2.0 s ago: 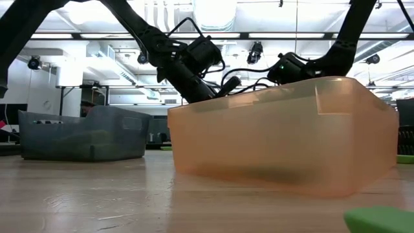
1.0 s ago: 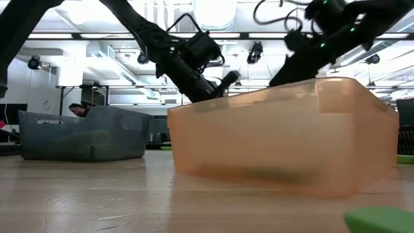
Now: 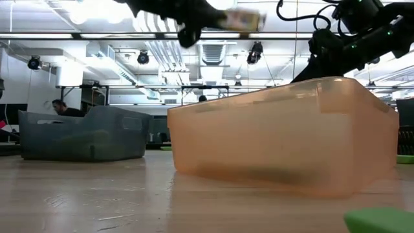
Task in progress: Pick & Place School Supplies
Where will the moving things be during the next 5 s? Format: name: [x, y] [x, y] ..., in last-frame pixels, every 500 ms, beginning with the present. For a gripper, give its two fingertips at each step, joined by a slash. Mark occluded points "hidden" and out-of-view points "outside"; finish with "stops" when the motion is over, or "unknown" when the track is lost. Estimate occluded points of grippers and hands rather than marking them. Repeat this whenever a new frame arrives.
yellow Crayola box: [238, 20] [230, 4] [253, 43] [267, 60] [277, 58] [276, 72] [267, 96] [260, 116] [258, 118] [257, 119] [253, 121]
robot's left gripper: [225, 22]/[225, 18] [216, 9]/[215, 4] [240, 36]/[239, 30] [251, 66]/[252, 60] [259, 61]/[259, 57] [264, 74]/[264, 71] [254, 117]/[253, 116] [253, 117]/[252, 116] [254, 120]/[252, 119] [252, 122]/[249, 122] [253, 121]/[246, 126]
robot's right gripper: [288, 87]/[289, 88] [288, 86]/[288, 87] [288, 86]/[288, 87] [288, 87]/[289, 88] [289, 88]/[289, 89] [290, 90]/[291, 91] [292, 93]/[292, 94] [299, 109]/[299, 110] [295, 103]/[295, 104] stops

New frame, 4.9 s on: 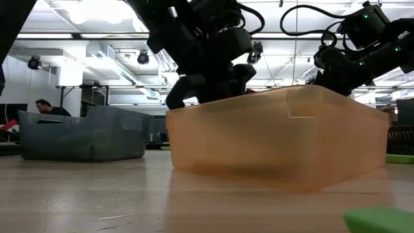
translucent orange bin: [277, 137] [276, 137] [271, 134] [259, 135] [254, 138] stops
robot's left gripper: [253, 121]/[246, 125] [254, 119]/[245, 126] [241, 130]/[231, 136] [212, 137]/[201, 141] [221, 113]/[211, 117] [241, 61]/[241, 64] [271, 18]/[273, 7] [271, 39]/[274, 28] [264, 57]/[266, 47] [256, 75]/[259, 65] [249, 84]/[252, 75]
robot's right gripper: [295, 104]/[295, 105] [295, 104]/[295, 105] [295, 104]/[295, 105] [295, 104]/[295, 105] [295, 104]/[295, 105] [295, 104]/[295, 105] [297, 108]/[298, 109] [303, 113]/[304, 114] [308, 118]/[309, 119] [322, 108]/[324, 108] [348, 113]/[351, 114]

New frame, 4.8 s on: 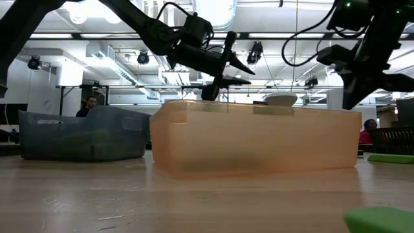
black slotted basket: [401, 141] [399, 140] [397, 139] [393, 136] [395, 141] stops
robot's left gripper: [250, 82]/[253, 73] [242, 96]/[247, 88] [226, 112]/[232, 105] [210, 123]/[216, 117] [203, 126]/[209, 121] [198, 128]/[204, 123] [201, 125]/[207, 119] [207, 120]/[210, 115] [210, 118]/[211, 114] [216, 122]/[218, 117] [206, 132]/[212, 125]
robot's right gripper: [344, 108]/[346, 109] [342, 128]/[345, 129] [330, 152]/[332, 152] [284, 154]/[286, 155] [248, 150]/[250, 151] [235, 142]/[237, 143] [252, 124]/[254, 124] [261, 108]/[263, 109] [272, 109]/[273, 110] [260, 126]/[262, 127] [255, 132]/[257, 133]

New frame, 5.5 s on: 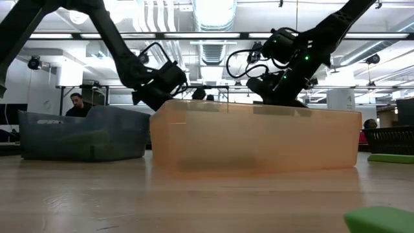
robot's left gripper: [204, 141]/[210, 134] [208, 147]/[214, 139] [211, 146]/[216, 138] [212, 142]/[218, 134] [204, 149]/[210, 143] [212, 143]/[217, 137] [205, 150]/[211, 144] [205, 150]/[211, 144] [206, 150]/[212, 144] [207, 149]/[213, 143] [211, 145]/[217, 138]
robot's right gripper: [259, 125]/[261, 126] [259, 125]/[261, 126] [260, 125]/[261, 126] [260, 125]/[262, 126] [262, 126]/[263, 127] [261, 133]/[262, 134] [255, 150]/[257, 150] [256, 141]/[257, 142] [257, 148]/[258, 148] stops

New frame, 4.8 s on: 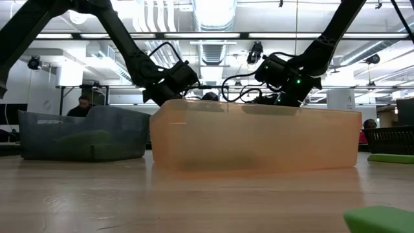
robot's left gripper: [211, 145]/[217, 138] [205, 150]/[212, 144] [209, 147]/[215, 141] [211, 145]/[217, 139] [218, 143]/[224, 136] [220, 139]/[225, 133] [213, 135]/[219, 129] [209, 142]/[215, 136] [204, 146]/[210, 140] [209, 142]/[215, 134] [210, 134]/[215, 127]
robot's right gripper: [256, 147]/[258, 148] [256, 147]/[257, 148] [253, 145]/[255, 145] [255, 147]/[257, 148] [247, 140]/[248, 140] [257, 145]/[259, 146] [254, 152]/[256, 153] [231, 148]/[232, 149] [223, 146]/[224, 146] [241, 140]/[242, 140] [244, 146]/[246, 147]

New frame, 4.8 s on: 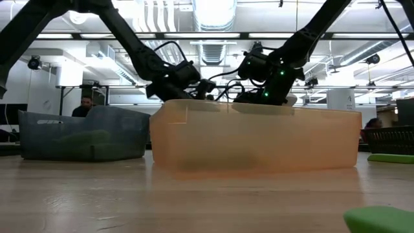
robot's left gripper: [212, 134]/[217, 127] [209, 136]/[214, 130] [207, 139]/[212, 133] [205, 143]/[210, 138] [207, 153]/[211, 148] stops
robot's right gripper: [246, 145]/[247, 145] [236, 144]/[237, 144] [245, 144]/[246, 144] [243, 142]/[244, 143] [243, 142]/[244, 143] [245, 145]/[246, 146] [244, 147]/[245, 147] [242, 155]/[243, 155] [237, 145]/[238, 146] stops

